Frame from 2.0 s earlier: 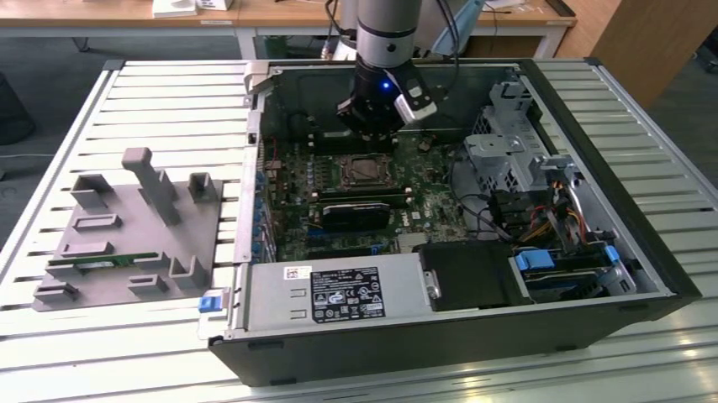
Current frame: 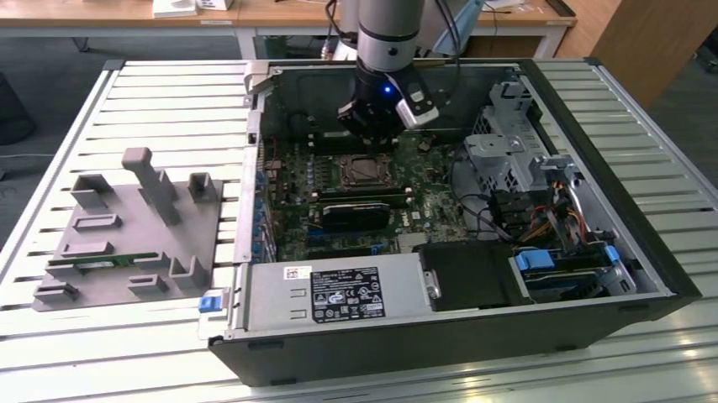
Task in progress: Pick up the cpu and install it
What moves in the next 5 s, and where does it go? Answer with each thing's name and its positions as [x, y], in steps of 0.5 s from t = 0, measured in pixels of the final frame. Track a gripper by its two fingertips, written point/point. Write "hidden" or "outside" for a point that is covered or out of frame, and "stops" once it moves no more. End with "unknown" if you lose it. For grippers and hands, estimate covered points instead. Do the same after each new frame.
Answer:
gripper: [373, 157]/[373, 157] [373, 158]/[373, 158] [373, 160]/[373, 160] [374, 160]/[373, 160] [374, 155]/[374, 155] [375, 148]/[375, 148] [376, 151]/[375, 151] [377, 156]/[376, 156] [378, 161]/[378, 161] [379, 166]/[378, 166] [380, 171]/[379, 171]

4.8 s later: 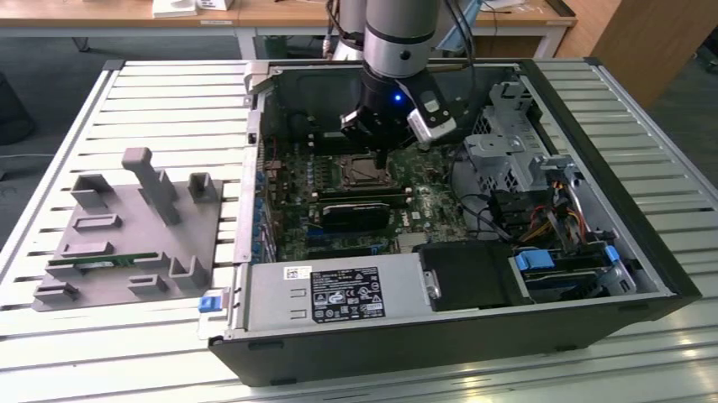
gripper: [379, 169]/[379, 169] [380, 172]/[379, 172] [379, 176]/[379, 176] [371, 179]/[371, 179] [361, 183]/[360, 183] [356, 187]/[356, 187] [356, 191]/[355, 191] [355, 193]/[355, 193] [354, 194]/[354, 194] [348, 193]/[347, 193] [345, 194]/[345, 194]

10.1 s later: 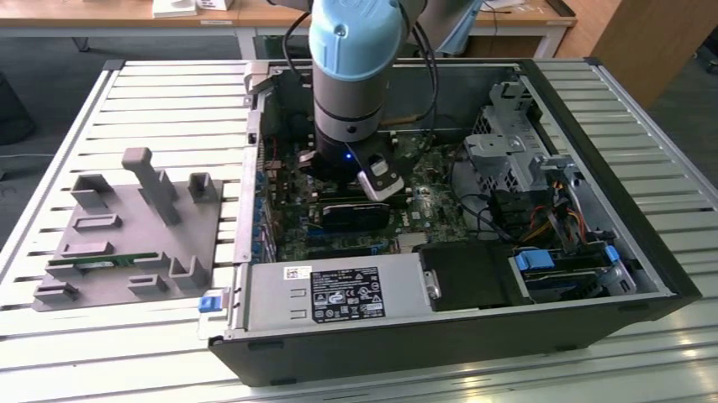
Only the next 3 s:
gripper: [342, 193]/[342, 193] [341, 192]/[340, 192] [340, 190]/[340, 190] [340, 190]/[340, 190] [340, 186]/[340, 186] [340, 181]/[340, 181] [340, 178]/[340, 178]

